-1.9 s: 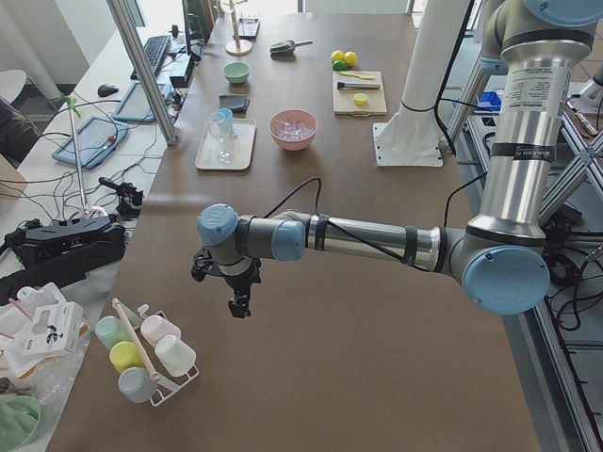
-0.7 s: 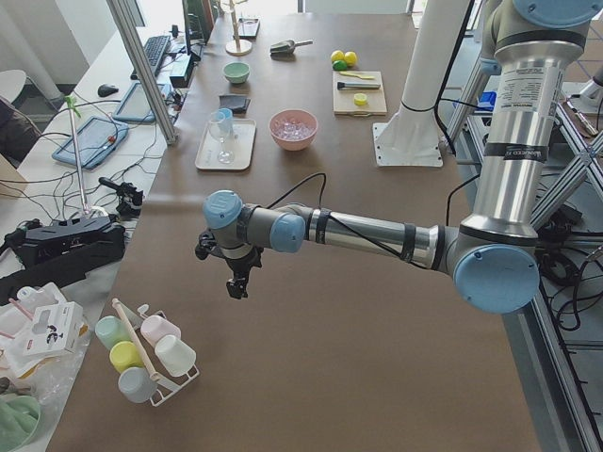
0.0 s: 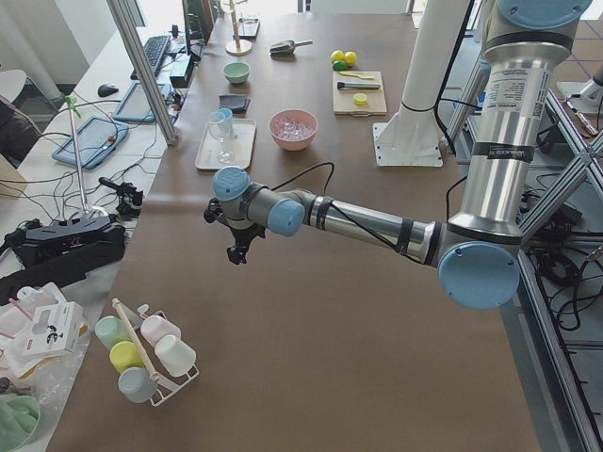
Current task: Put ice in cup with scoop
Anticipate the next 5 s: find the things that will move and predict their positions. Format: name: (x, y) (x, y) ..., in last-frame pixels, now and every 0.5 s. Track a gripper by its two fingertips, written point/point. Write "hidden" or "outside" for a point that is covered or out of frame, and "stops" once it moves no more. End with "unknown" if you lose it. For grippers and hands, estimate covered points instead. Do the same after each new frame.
robot's left gripper: (244, 254)/(262, 233) (261, 217)/(283, 202) (270, 199)/(293, 189) (279, 187)/(302, 180) (286, 182)/(309, 177) (289, 174)/(311, 172) (286, 167)/(308, 166) (290, 161)/(312, 161) (287, 157)/(309, 158) (280, 157)/(302, 158) (280, 157)/(301, 157)
robot's right gripper: (311, 18)/(311, 12) (310, 36)/(311, 29) (311, 44)/(311, 37) (312, 48)/(312, 42) (313, 51)/(312, 45) (312, 50)/(312, 44) (310, 49)/(310, 44) (310, 50)/(311, 45) (312, 50)/(313, 47) (312, 50)/(313, 49) (314, 44)/(313, 43)

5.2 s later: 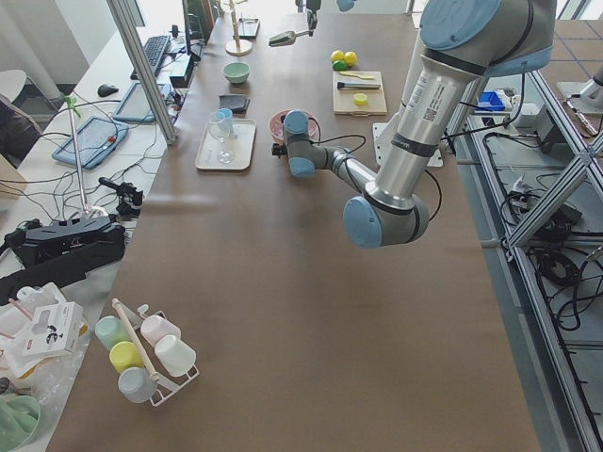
metal scoop: (286, 38) (283, 30) (285, 33) (288, 37) (292, 48) (296, 66) (297, 79) (295, 90) (294, 97) (295, 100) (296, 104)
robot's right gripper: (314, 36)/(312, 35) (308, 26)/(305, 24) (302, 22)/(299, 20) (300, 18)/(295, 16) (303, 25)/(298, 25) (307, 45)/(302, 45) (309, 53)/(304, 52) (304, 64)/(300, 63) (305, 66)/(300, 66) (304, 69)/(300, 69) (305, 71)/(300, 71)

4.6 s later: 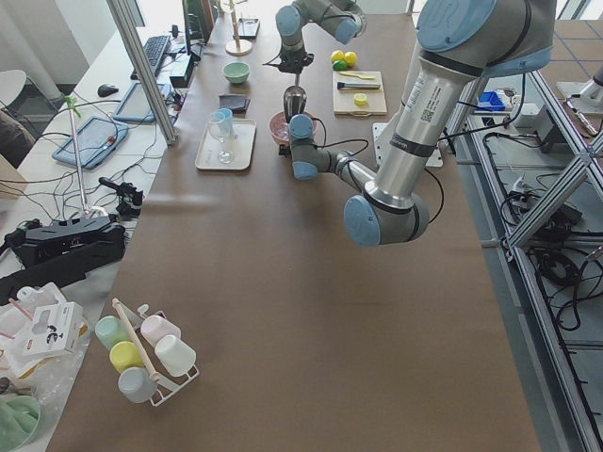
metal scoop: (295, 101) (296, 104) (297, 108) (296, 109) (294, 109) (292, 109) (288, 111) (288, 113) (289, 116) stops
robot's right gripper: (304, 70)/(300, 69) (305, 72)/(300, 71) (307, 77)/(302, 76) (305, 81)/(301, 81) (307, 81)/(302, 80) (304, 85)/(299, 84) (301, 86)/(296, 85) (301, 89)/(296, 88) (302, 91)/(297, 90) (299, 94)/(295, 93) (298, 100)/(293, 99)

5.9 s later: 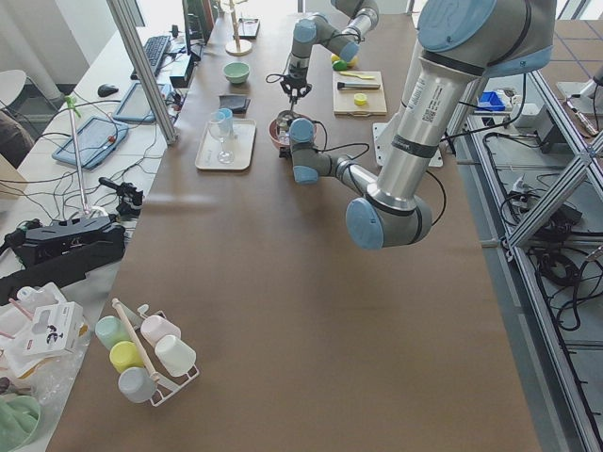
metal scoop: (287, 121) (286, 122) (282, 119) (272, 108) (263, 97) (251, 93) (239, 92) (239, 92) (236, 91) (233, 90) (232, 89)
robot's left gripper: (287, 158)/(308, 158) (287, 158)/(308, 158) (286, 159)/(307, 159) (286, 159)/(307, 159) (287, 159)/(308, 159) (285, 161)/(307, 160) (287, 161)/(310, 160) (280, 181)/(304, 177) (262, 212)/(284, 198) (247, 263)/(264, 238) (245, 307)/(256, 276)
robot's right gripper: (298, 105)/(294, 104) (298, 107)/(293, 106) (299, 109)/(295, 108) (295, 100)/(291, 100) (284, 86)/(281, 85) (270, 79)/(267, 77) (264, 81)/(261, 79) (266, 75)/(263, 74) (265, 71)/(261, 69) (258, 71)/(255, 69) (257, 69)/(253, 67)

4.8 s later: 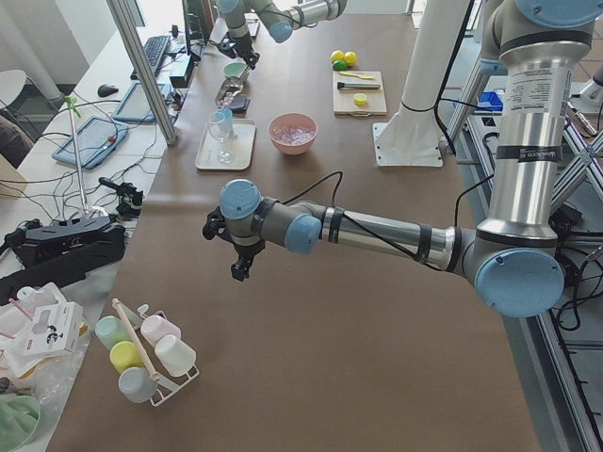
metal scoop: (231, 89) (233, 87) (236, 83) (252, 62) (268, 43) (282, 37) (285, 39) (287, 41) (289, 44) (291, 46) (292, 48)
robot's left gripper: (244, 297)/(257, 267) (245, 316)/(256, 283) (246, 321)/(256, 288) (249, 324)/(258, 290) (252, 325)/(259, 290) stops
robot's right gripper: (256, 70)/(253, 69) (258, 68)/(254, 66) (262, 65)/(258, 63) (280, 51)/(278, 48) (301, 39)/(301, 37) (311, 40)/(311, 38) (313, 41)/(313, 39) (314, 43)/(314, 41) stops

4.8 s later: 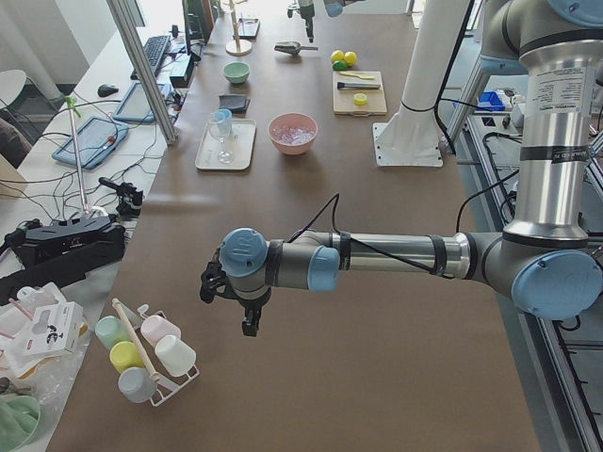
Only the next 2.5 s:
robot's right gripper: (315, 46)/(315, 42) (313, 44)/(313, 37) (310, 31)/(308, 24) (312, 11)/(311, 4) (314, 7)/outside (315, 6)/outside

